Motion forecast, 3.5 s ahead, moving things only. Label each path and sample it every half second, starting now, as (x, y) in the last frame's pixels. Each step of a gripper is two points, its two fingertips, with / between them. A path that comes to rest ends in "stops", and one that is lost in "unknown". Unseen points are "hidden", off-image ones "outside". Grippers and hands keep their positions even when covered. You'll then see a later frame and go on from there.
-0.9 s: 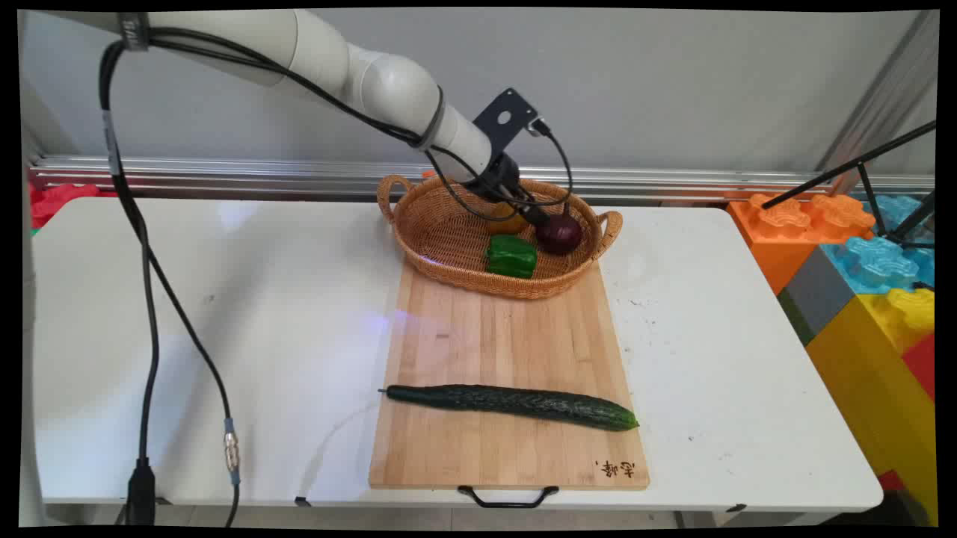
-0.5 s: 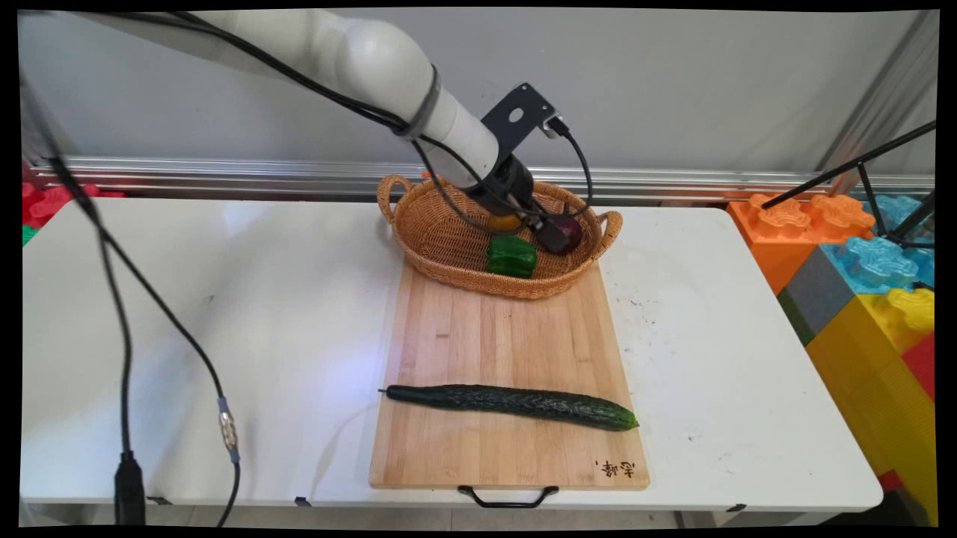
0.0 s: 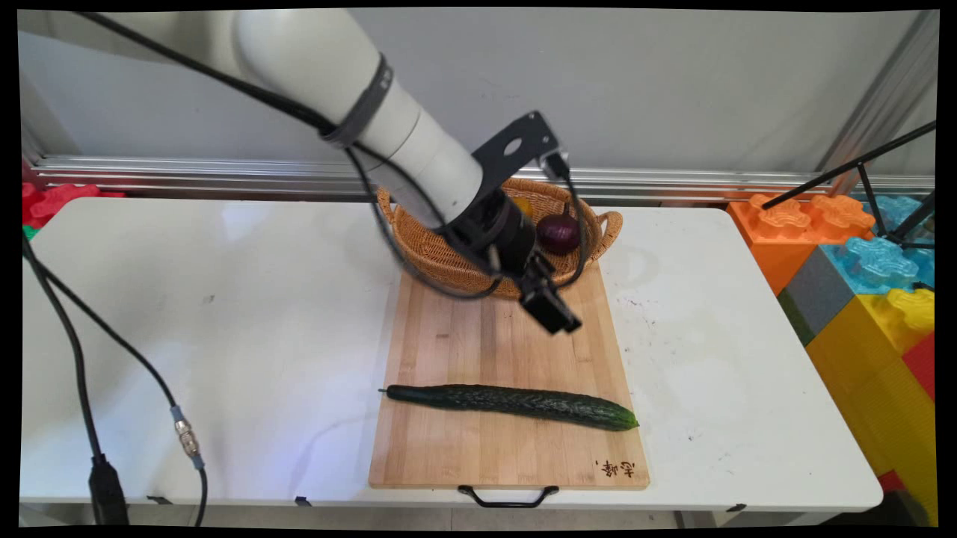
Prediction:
dark green cucumber: (511, 403) (511, 403) (511, 403) (511, 403) (516, 397) (525, 343) (516, 263) (510, 224)
black robot gripper: (556, 332)/(577, 324) (516, 393)/(530, 368) (484, 432)/(495, 386) (487, 427)/(494, 391) (493, 413)/(497, 385) (497, 351)/(502, 328) (481, 272)/(490, 250) (472, 233)/(486, 207)

